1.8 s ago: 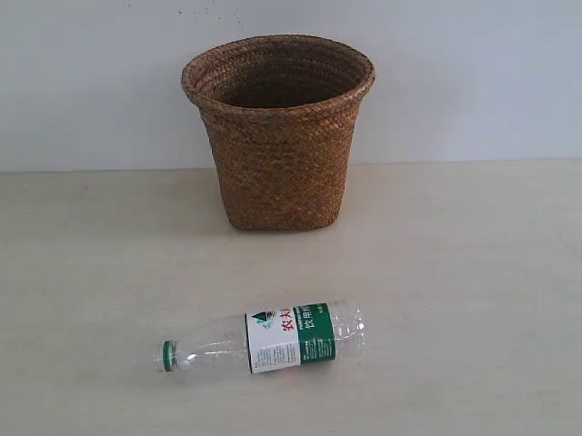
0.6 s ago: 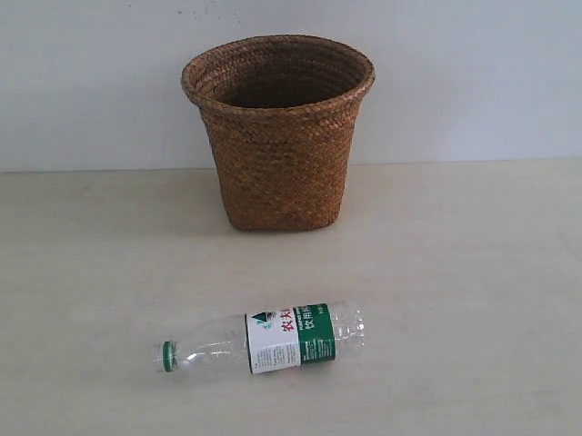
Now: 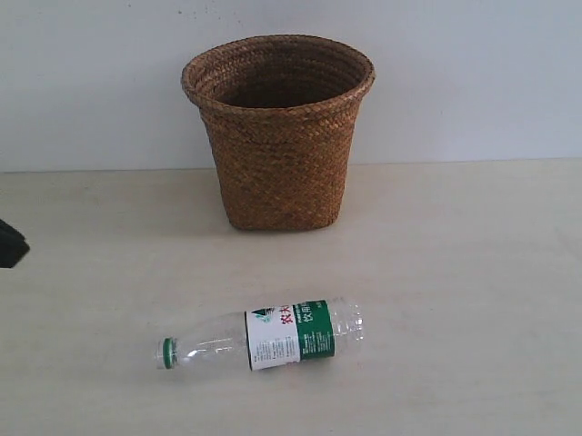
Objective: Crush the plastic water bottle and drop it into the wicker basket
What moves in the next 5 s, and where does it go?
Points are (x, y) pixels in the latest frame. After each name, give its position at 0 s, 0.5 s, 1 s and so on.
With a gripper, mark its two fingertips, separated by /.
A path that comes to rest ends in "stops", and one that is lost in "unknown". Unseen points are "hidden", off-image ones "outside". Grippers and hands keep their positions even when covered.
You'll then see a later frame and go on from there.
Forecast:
clear plastic water bottle with green label: (264, 338) (264, 338) (264, 338) (264, 339) (270, 326) (264, 320) (257, 323) (251, 327) stops
robot's left gripper: (15, 248)/(16, 252) (129, 280)/(123, 345) (161, 316)/(145, 382) (179, 329)/(168, 392) (185, 338)/(184, 380) (186, 320)/(186, 346) (177, 314)/(173, 342) (173, 322)/(167, 350) stops
robot's right gripper: outside outside outside outside outside outside outside outside outside outside (408, 248)/(408, 248)

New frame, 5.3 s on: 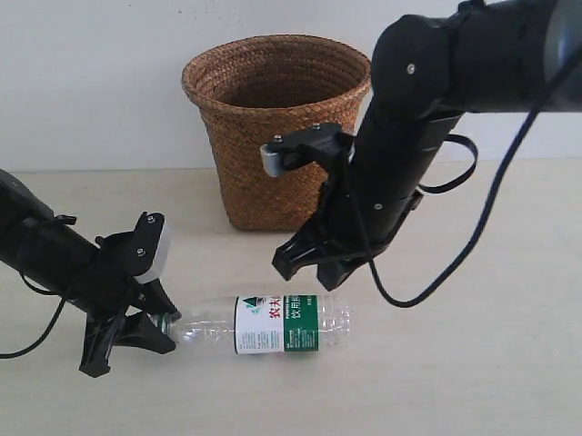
clear plastic water bottle with green label: (253, 324) (254, 322) (252, 321) (250, 325) (253, 323) (256, 321) (250, 327) (251, 325) (253, 322) (256, 322) (257, 295)
robot's left gripper: (176, 321)/(170, 349) (178, 319)/(172, 346) (177, 315)/(172, 343) (181, 312)/(177, 340) (181, 314)/(176, 341) (181, 314)/(177, 342) (179, 320)/(174, 347) (177, 326)/(172, 354) (180, 329)/(175, 356) (180, 330)/(175, 357) (181, 293)/(177, 321)
robot's right gripper: (327, 277)/(327, 277) (301, 294)/(301, 294) (299, 320)/(299, 320) (302, 343)/(302, 343) (292, 293)/(292, 293) (258, 292)/(258, 292) (258, 335)/(258, 335) (254, 344)/(254, 344) (236, 264)/(236, 264) (269, 222)/(269, 222) (418, 170)/(418, 170)

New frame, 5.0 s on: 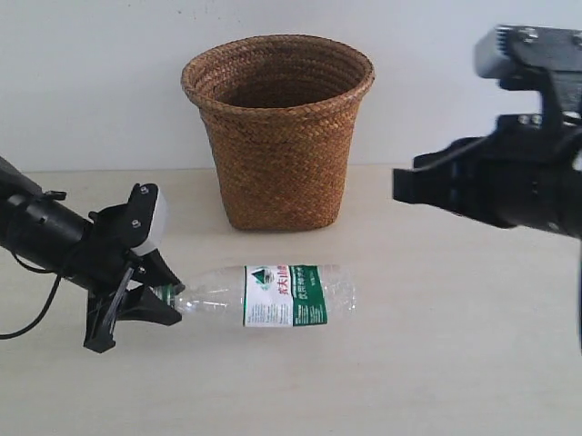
clear plastic water bottle with green label: (257, 295) (267, 213) (247, 2) (285, 89) hidden hidden hidden hidden hidden hidden hidden
robot's left gripper: (181, 293)/(177, 321) (183, 226)/(183, 254) (200, 37)/(221, 51) outside/(262, 1) (153, 27)/(156, 26) outside outside outside outside outside outside
robot's right gripper: (418, 170)/(418, 170) (551, 272)/(551, 272) (569, 298)/(569, 298) (556, 327)/(556, 327) stops

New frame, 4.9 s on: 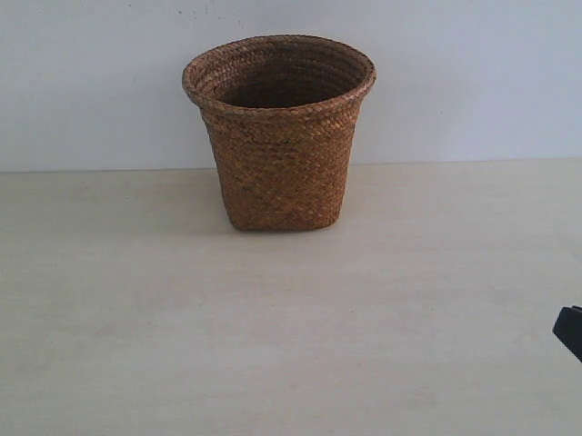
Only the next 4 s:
robot's right gripper: (557, 325)/(557, 325) (557, 325)/(557, 325) (557, 325)/(557, 325) (557, 325)/(557, 325) (557, 324)/(557, 324) outside outside outside outside

